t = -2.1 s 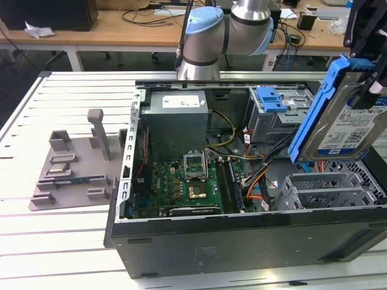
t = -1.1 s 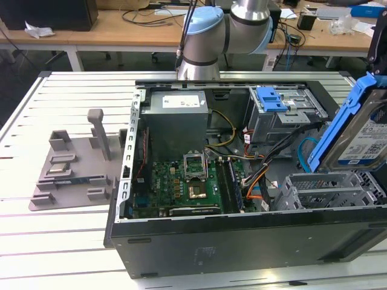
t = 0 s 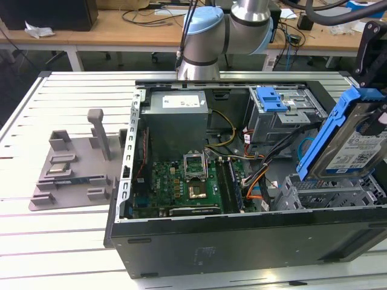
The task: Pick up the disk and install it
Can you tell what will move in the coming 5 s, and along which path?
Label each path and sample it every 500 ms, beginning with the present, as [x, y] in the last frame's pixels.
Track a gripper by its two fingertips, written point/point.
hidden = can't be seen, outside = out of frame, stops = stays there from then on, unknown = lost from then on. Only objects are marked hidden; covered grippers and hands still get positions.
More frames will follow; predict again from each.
hard disk in blue caddy: [361, 137] [361, 137] [359, 138] [356, 141] [353, 145] [348, 150] [341, 159] [337, 163] [333, 169] [325, 180] [311, 204]
gripper: [354, 116]/[366, 131] [354, 116]/[365, 131] [352, 117]/[364, 132] [349, 120]/[360, 135] [346, 125]/[356, 140] [343, 130]/[353, 144] [337, 138]/[346, 153] [333, 144]/[342, 159] [330, 149]/[338, 164] [328, 152]/[336, 166] [327, 150]/[337, 168]

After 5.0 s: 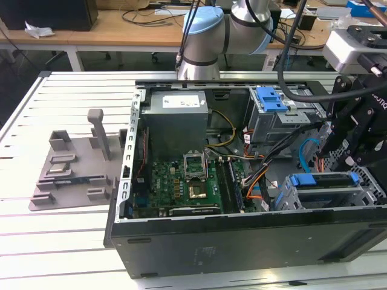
gripper: [327, 150]/[337, 168] [327, 150]/[337, 168] [330, 157]/[333, 161] [332, 159]/[332, 159] [332, 159]/[332, 159] [341, 150]/[341, 150] [339, 139]/[340, 139] [340, 137]/[340, 137] [339, 135]/[340, 138] [337, 132]/[342, 141] [333, 133]/[338, 142]

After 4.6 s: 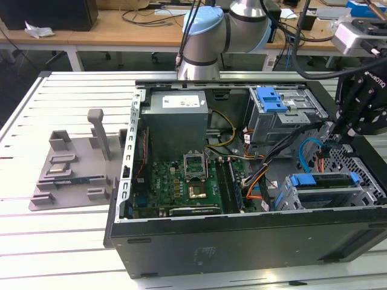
red and orange power cable: [321, 161] [321, 161] [321, 161] [321, 161] [320, 160] [319, 159] [321, 161] [324, 162] [326, 163] stops
gripper: [336, 133]/[342, 141] [332, 134]/[338, 142] [330, 137]/[336, 145] [330, 140]/[336, 148] [331, 140]/[336, 148] [333, 143]/[334, 145] [332, 143]/[334, 146] [334, 149]/[336, 151] [339, 158]/[341, 161] [338, 166]/[340, 169] [338, 168]/[340, 171]

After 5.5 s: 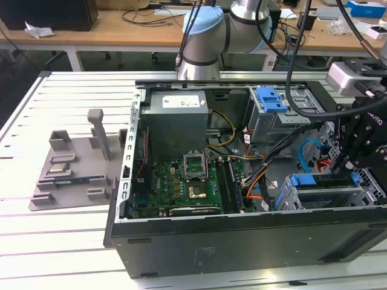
gripper: [337, 170]/[339, 173] [336, 171]/[338, 174] [336, 171]/[338, 175] [338, 166]/[342, 173] [341, 160]/[346, 166] [348, 156]/[348, 156] [349, 155]/[349, 156] [349, 155]/[349, 156] [349, 155]/[349, 156] [344, 149]/[351, 159] [328, 142]/[335, 151]

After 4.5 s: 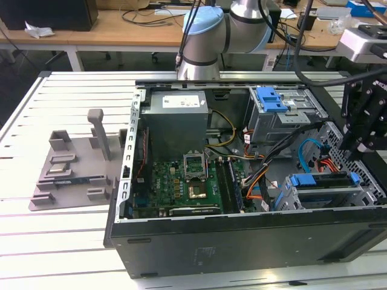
blue SATA data cable: [311, 152] [311, 152] [311, 152] [311, 152] [311, 153] [312, 156] [313, 158] [314, 160] stops
gripper: [344, 149]/[351, 159] [328, 142]/[335, 151] [319, 144]/[325, 153] [320, 146]/[324, 152] [321, 148]/[323, 151] [325, 160]/[327, 163] [326, 164]/[328, 167] [326, 167]/[328, 170] [325, 169]/[327, 172] stops

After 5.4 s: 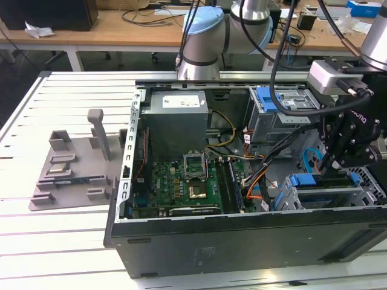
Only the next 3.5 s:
gripper: [324, 170]/[326, 173] [325, 169]/[327, 172] [324, 171]/[326, 174] [324, 172]/[326, 175] [322, 170]/[327, 177] [328, 162]/[333, 168] [335, 158]/[335, 158] [341, 150]/[342, 150]

